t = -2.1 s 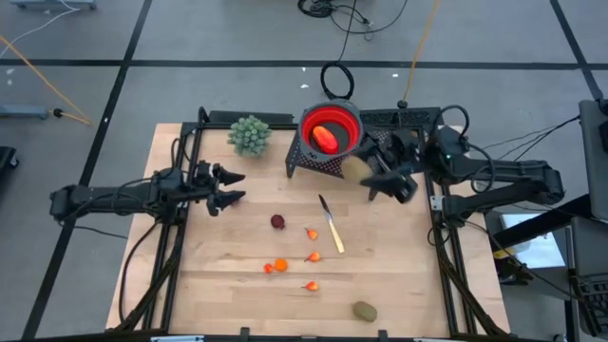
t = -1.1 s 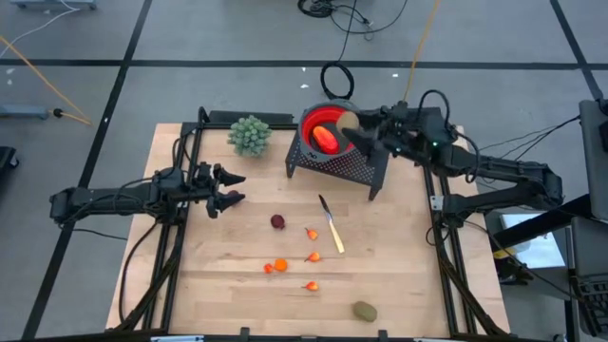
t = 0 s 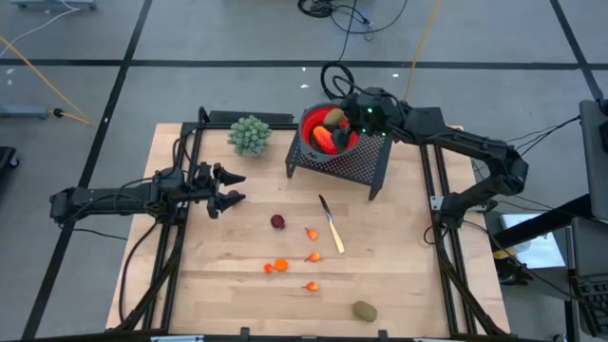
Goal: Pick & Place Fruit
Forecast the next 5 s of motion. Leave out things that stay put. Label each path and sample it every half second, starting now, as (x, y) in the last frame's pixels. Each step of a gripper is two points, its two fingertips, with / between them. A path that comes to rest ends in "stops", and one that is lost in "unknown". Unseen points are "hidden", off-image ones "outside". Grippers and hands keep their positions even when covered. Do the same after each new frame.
brown potato: (333, 119) (334, 125) (334, 127) (333, 125) (333, 124) (333, 126) (333, 130) (336, 132) (340, 137) stops
robot's right gripper: (325, 125)/(338, 110) (326, 127)/(340, 115) (325, 133)/(338, 121) (323, 130)/(335, 117) (323, 130)/(335, 118) (324, 133)/(336, 120) (324, 135)/(337, 123) (323, 132)/(337, 118) (321, 142)/(331, 127) (330, 154)/(331, 150) (344, 170)/(344, 169)

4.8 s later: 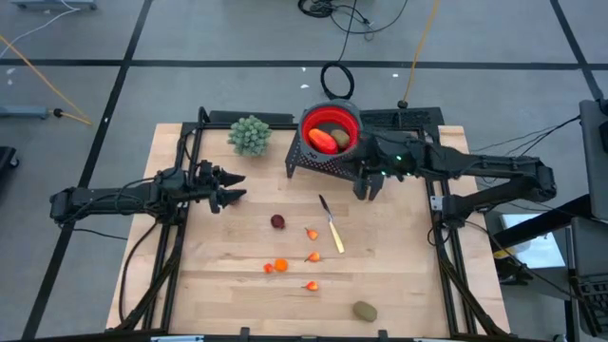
red onion: (233, 198) (233, 198) (233, 198) (233, 198) (233, 198) (233, 198) (233, 198) (233, 198) (233, 198) (241, 195) (261, 188)
robot's left gripper: (246, 178)/(247, 191) (241, 170)/(247, 183) (246, 181)/(258, 191) (237, 194)/(254, 199) (229, 196)/(248, 201) (224, 192)/(243, 198) (222, 194)/(242, 199) (221, 195)/(240, 202) (225, 196)/(239, 202) (228, 200)/(236, 205) (264, 185)/(268, 192)
robot's right gripper: (335, 164)/(335, 163) (359, 178)/(359, 178) (375, 181)/(375, 181) (387, 182)/(387, 182) (391, 190)/(391, 190) stops

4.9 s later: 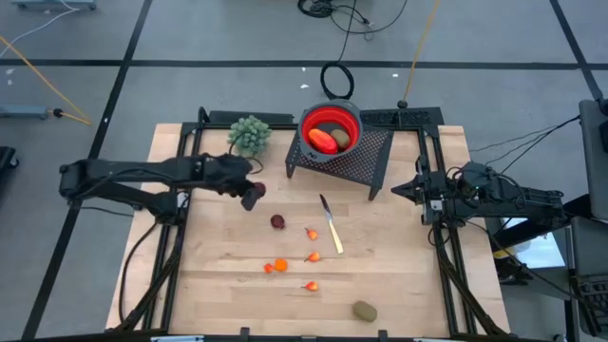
red onion: (258, 189) (274, 181) (248, 196) (226, 201) (207, 189) (189, 177) (199, 166) (248, 156) (269, 139) (298, 121) (321, 116)
robot's left gripper: (259, 187)/(265, 193) (279, 177)/(278, 187) (261, 185)/(254, 201) (227, 210)/(217, 228) (217, 208)/(208, 227) (187, 160)/(179, 182) (230, 162)/(225, 182) (265, 155)/(269, 165) (264, 130)/(273, 139) (299, 114)/(308, 124) (327, 109)/(334, 118)

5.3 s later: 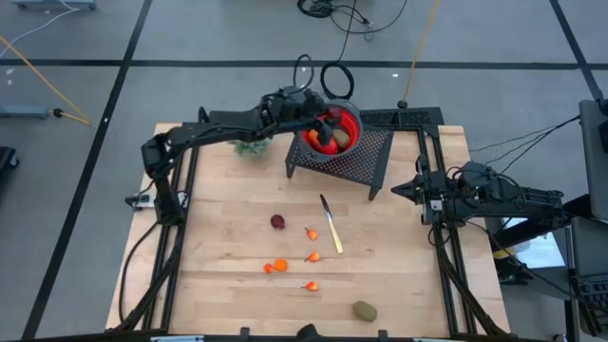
red onion: (333, 114) (330, 119) (329, 122) stops
robot's left gripper: (334, 110)/(340, 118) (330, 114)/(337, 122) (328, 117)/(335, 125) (327, 116)/(336, 126) (321, 122)/(329, 134) (311, 182)/(317, 192) (293, 207)/(302, 210) (274, 207)/(285, 209) (268, 208)/(286, 214) (260, 214)/(282, 220) (268, 222)/(290, 222)

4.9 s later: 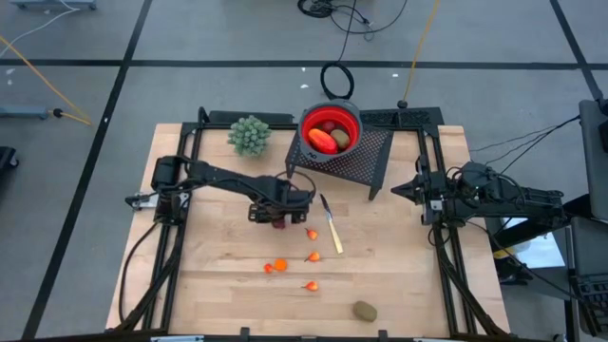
dark red onion: (277, 221) (277, 221) (277, 221) (286, 216) (300, 208) (314, 199) (317, 193) (313, 188) (309, 182) (310, 165) (312, 144)
robot's left gripper: (268, 222)/(290, 222) (268, 221)/(289, 220) (268, 221)/(286, 221) (272, 221)/(283, 221) (277, 210)/(288, 213) (317, 188)/(322, 197) (330, 193)/(324, 208) (309, 204)/(294, 223) (319, 181)/(308, 196) (321, 150)/(315, 154) (323, 140)/(325, 145)

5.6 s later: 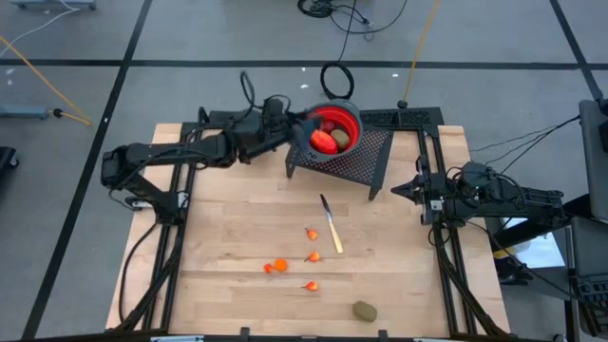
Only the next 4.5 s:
robot's left gripper: (317, 110)/(324, 115) (330, 97)/(340, 104) (332, 108)/(341, 116) (328, 115)/(336, 125) (326, 115)/(334, 126) (319, 104)/(331, 118) (318, 130)/(330, 149) (318, 199)/(327, 220) (310, 236)/(314, 260) (285, 241)/(287, 262)

